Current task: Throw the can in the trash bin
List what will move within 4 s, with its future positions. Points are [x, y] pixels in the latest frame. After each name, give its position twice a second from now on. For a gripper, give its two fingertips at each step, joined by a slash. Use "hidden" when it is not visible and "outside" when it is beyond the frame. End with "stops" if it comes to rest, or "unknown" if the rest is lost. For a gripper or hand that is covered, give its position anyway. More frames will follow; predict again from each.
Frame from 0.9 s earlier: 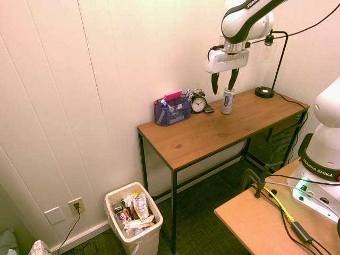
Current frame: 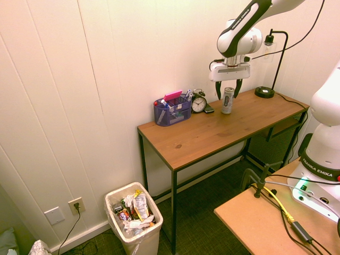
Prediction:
silver drink can: [227, 101] [227, 101] [227, 101] [227, 101] [226, 100] [220, 98] [176, 99] [138, 113] [125, 123]
robot gripper: [219, 100]/[235, 98] [220, 99]/[236, 97] [221, 98]/[235, 97] [222, 99]/[233, 98] [222, 98]/[232, 98] [216, 97]/[226, 96] [171, 99]/[183, 96] [133, 114]/[145, 109] [118, 120]/[131, 116]

